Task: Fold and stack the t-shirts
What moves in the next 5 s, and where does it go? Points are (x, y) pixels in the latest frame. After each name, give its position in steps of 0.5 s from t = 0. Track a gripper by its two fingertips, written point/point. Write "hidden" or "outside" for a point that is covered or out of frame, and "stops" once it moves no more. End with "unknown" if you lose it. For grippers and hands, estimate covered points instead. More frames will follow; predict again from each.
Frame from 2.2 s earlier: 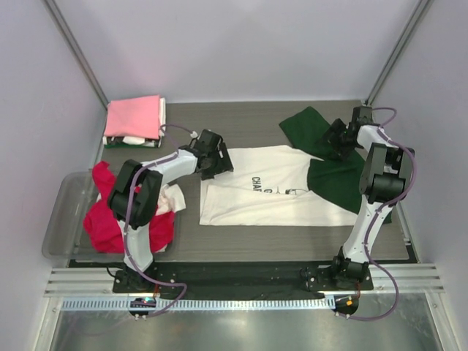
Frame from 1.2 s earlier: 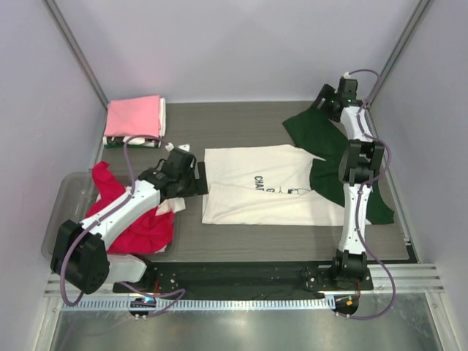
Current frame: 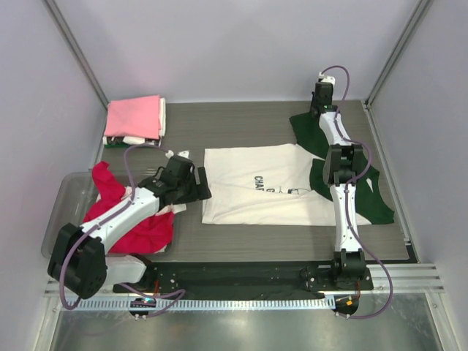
white and green t-shirt: (296, 179) (296, 179) (296, 179) (295, 181) (291, 185) (286, 189) (287, 191) stops
robot's left gripper: (189, 198)/(210, 194) (185, 156)/(206, 147) (202, 152)/(210, 148) (208, 151)/(209, 150) (209, 151)/(210, 151) (207, 155)/(207, 155) (205, 153)/(205, 153) (205, 166)/(205, 166) (199, 179)/(201, 178) (215, 158)/(221, 156) (224, 186)/(229, 185)
robot's right gripper: (317, 109)/(318, 109) (311, 112)/(311, 112) (310, 105)/(310, 105) (314, 118)/(314, 118) (338, 140)/(338, 140) (355, 165)/(355, 165) (364, 188)/(364, 188) (368, 197)/(368, 197) (362, 201)/(373, 222) (357, 184)/(366, 202) (335, 196)/(341, 205)

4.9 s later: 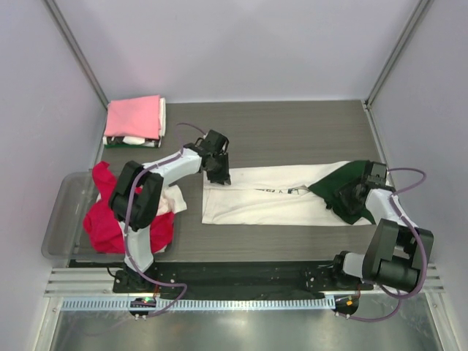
white and green t-shirt: (291, 195) (282, 187) (272, 182) (265, 179) stops
robot's left gripper: (225, 183)/(230, 182) (225, 204)/(229, 203) (265, 249)/(268, 249) (262, 249)/(265, 249) (267, 186)/(283, 182) (270, 146)/(268, 136) (226, 134)/(215, 122) (245, 134)/(243, 123) (249, 137)/(251, 126) (255, 138)/(259, 127) (241, 163)/(263, 153)
robot's right gripper: (335, 196)/(342, 206) (323, 172)/(329, 179) (268, 132)/(275, 138) (261, 130)/(269, 136) (264, 112)/(276, 122) (290, 154)/(305, 163) (291, 164)/(306, 175) (291, 167)/(307, 177) (293, 168)/(309, 178) (294, 170)/(311, 180) (302, 175)/(320, 185)

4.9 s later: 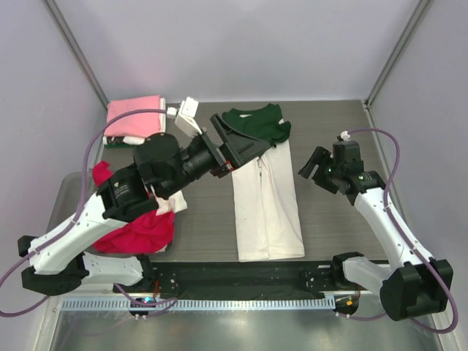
white and green t-shirt: (265, 179) (265, 179) (265, 179) (265, 179) (265, 179) (263, 176) (260, 161) (260, 157) stops
robot's left gripper: (250, 153)/(268, 142) (213, 228)/(235, 222) (231, 246)/(249, 241) (233, 254)/(247, 249) (241, 254)/(243, 253) (240, 244)/(241, 244) (232, 211)/(233, 211) (230, 181)/(230, 181) (230, 170)/(230, 170) (232, 169)/(232, 169) (230, 145)/(237, 141)
robot's right gripper: (300, 173)/(317, 182) (302, 224)/(315, 234) (299, 238)/(309, 248) (297, 246)/(304, 254) (300, 251)/(300, 251) (300, 238)/(300, 238) (297, 206)/(297, 207) (291, 178)/(292, 178) (287, 168)/(288, 168) (287, 169)/(288, 170) (286, 139)/(294, 145)

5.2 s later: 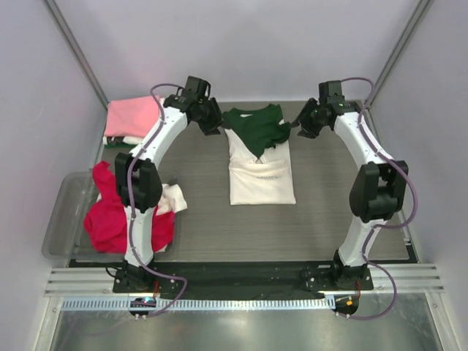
white and green t-shirt: (260, 154) (260, 154) (260, 154) (260, 154) (260, 154) (260, 154) (260, 154) (259, 156) (258, 166) (256, 179) (254, 178)
robot's left gripper: (223, 133)/(230, 129) (205, 184)/(213, 180) (195, 199)/(203, 195) (193, 199)/(204, 194) (211, 203)/(223, 197) (221, 203)/(231, 198) (225, 204)/(234, 199) (234, 203)/(235, 202) (236, 205)/(236, 205) (231, 218)/(231, 218) (223, 190)/(223, 190)
robot's right gripper: (290, 127)/(298, 134) (267, 176)/(270, 177) (264, 176)/(266, 176) (271, 135)/(276, 137) (292, 182)/(308, 189) (288, 198)/(299, 203) (288, 199)/(293, 202) (289, 200)/(291, 201) (294, 206)/(294, 206) (301, 209)/(301, 209) (298, 182)/(298, 182)

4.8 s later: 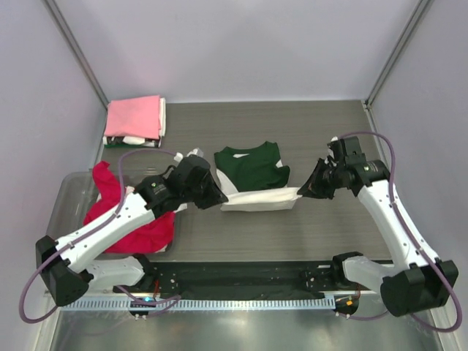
white and green t-shirt: (254, 178) (254, 176) (254, 165) (252, 162) (252, 162) (253, 163) (254, 164) (256, 166) (258, 168) (252, 164) (243, 159)
robot's left gripper: (226, 199)/(226, 198) (221, 174)/(221, 173) (219, 149)/(219, 149) (204, 151)/(217, 140) (233, 168)/(243, 163) (239, 189)/(248, 185) (217, 206)/(226, 203) (216, 173)/(236, 167) (217, 162)/(230, 154) (231, 158)/(231, 158) (217, 138)/(217, 138)
robot's right gripper: (301, 193)/(301, 193) (292, 163)/(292, 163) (281, 139)/(281, 139) (277, 133)/(293, 143) (266, 152)/(270, 154) (274, 179)/(275, 180) (277, 180)/(278, 180) (282, 175)/(298, 180) (281, 189)/(299, 193) (281, 192)/(299, 197) (283, 194)/(301, 198)

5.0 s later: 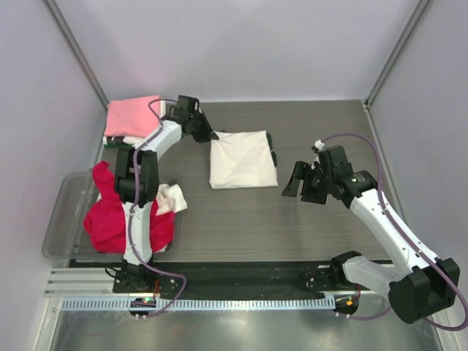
white and green t-shirt: (243, 159) (185, 139) (156, 130) (144, 118) (137, 105) (142, 103) (137, 111) (134, 115) (132, 118) stops
robot's left gripper: (217, 138)/(217, 138) (172, 113)/(173, 113) (145, 103)/(146, 102) (132, 84)/(132, 84) (126, 75)/(126, 75) (128, 76)/(128, 76) (124, 83)/(125, 83) (89, 91)/(111, 81) (107, 98)/(130, 89) (135, 124)/(161, 114) (130, 193)/(157, 185)
robot's right gripper: (283, 194)/(301, 199) (286, 196)/(304, 201) (286, 200)/(304, 204) (286, 202)/(304, 206) (286, 206)/(304, 210) (285, 209)/(303, 213) (281, 207)/(299, 212) (278, 206)/(295, 211) (277, 201)/(294, 206) (279, 197)/(295, 202) (282, 209)/(298, 216)

